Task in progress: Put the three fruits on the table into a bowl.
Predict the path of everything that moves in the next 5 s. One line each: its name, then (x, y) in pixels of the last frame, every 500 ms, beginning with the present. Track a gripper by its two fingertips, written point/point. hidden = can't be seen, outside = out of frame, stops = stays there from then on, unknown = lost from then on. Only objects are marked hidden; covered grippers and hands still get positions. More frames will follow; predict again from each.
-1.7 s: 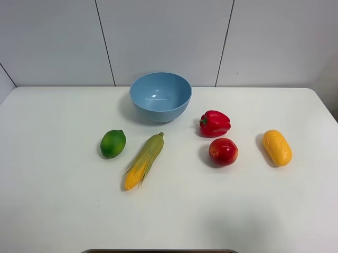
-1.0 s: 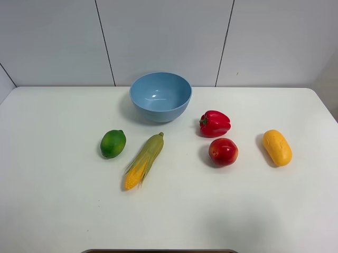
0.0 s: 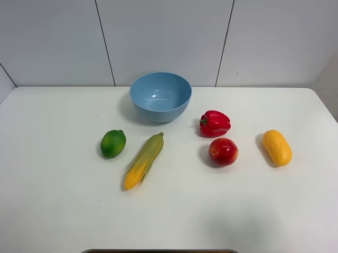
black robot gripper: outside outside outside outside (324, 94)/(337, 93) (312, 100)/(337, 99) (297, 110)/(334, 109) (284, 123)/(324, 122) (273, 136)/(314, 135) (266, 144)/(305, 142) (261, 151)/(297, 148)

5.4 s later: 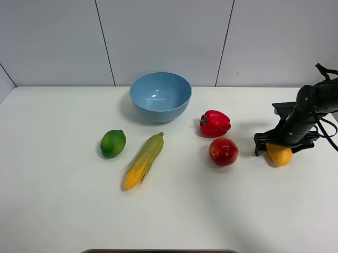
yellow mango: (277, 148) (277, 148) (277, 148) (277, 148) (277, 148) (283, 138) (295, 113) (273, 81) (242, 40) (196, 25) (178, 44)
black robot gripper: (257, 156)/(292, 153) (258, 155)/(291, 152) (264, 155)/(288, 151) (264, 155)/(288, 151) (264, 155)/(289, 151) (269, 145)/(295, 142) (279, 122)/(308, 118) (261, 92)/(288, 89) (234, 55)/(259, 51) (188, 39)/(211, 35) (170, 57)/(190, 52)

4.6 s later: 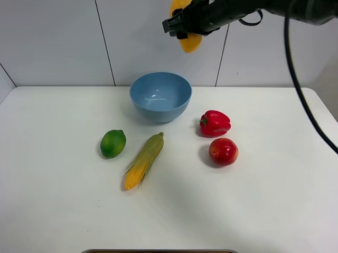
yellow mango: (186, 25) (175, 48) (166, 66) (160, 80) (159, 91) (160, 97) (161, 103) stops
black robot gripper: (178, 38)/(200, 34) (168, 61)/(187, 57) (158, 78)/(176, 74) (153, 91)/(170, 87) (151, 101)/(170, 96) (149, 103)/(174, 96) (147, 106)/(178, 95) (148, 95)/(180, 84) (156, 73)/(190, 61) (178, 64)/(218, 53) (207, 69)/(253, 61)

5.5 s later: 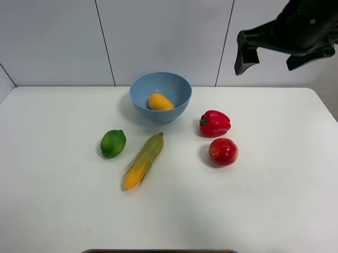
black robot gripper: (237, 75)/(290, 70) (223, 107)/(268, 106) (214, 129)/(255, 126) (213, 138)/(251, 135) (211, 147)/(248, 143) (209, 154)/(245, 148) (206, 156)/(242, 151) (203, 159)/(238, 153) (204, 160)/(239, 154) stops

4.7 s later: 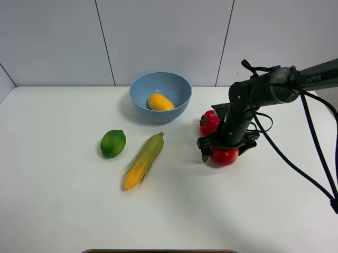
red apple: (224, 152) (223, 151) (224, 152) (224, 152) (225, 149) (227, 145) (231, 137) (228, 117) (218, 97) (205, 67) (185, 57)
black robot gripper: (204, 162)/(239, 155) (204, 163)/(237, 157) (207, 163)/(236, 157) (208, 163)/(235, 157) (209, 160)/(237, 153) (210, 156)/(239, 149) (213, 148)/(243, 141) (210, 129)/(241, 122) (202, 109)/(232, 103) (191, 81)/(222, 76) (171, 67)/(199, 62)

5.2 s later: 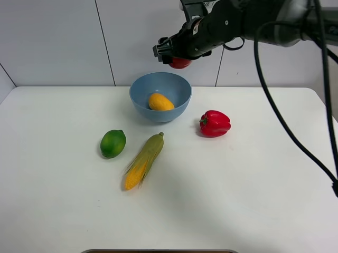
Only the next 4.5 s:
yellow mango: (161, 102) (161, 102) (161, 102) (162, 103) (162, 103) (167, 98) stops
red apple: (178, 55) (164, 61) (162, 74) (159, 87) (156, 101) (159, 106) stops
black robot gripper: (164, 64)/(191, 59) (151, 70)/(175, 64) (148, 81)/(173, 75) (145, 92)/(171, 86) (142, 104)/(169, 96) (142, 97)/(175, 85) (146, 74)/(182, 61) (150, 56)/(189, 43) outside outside

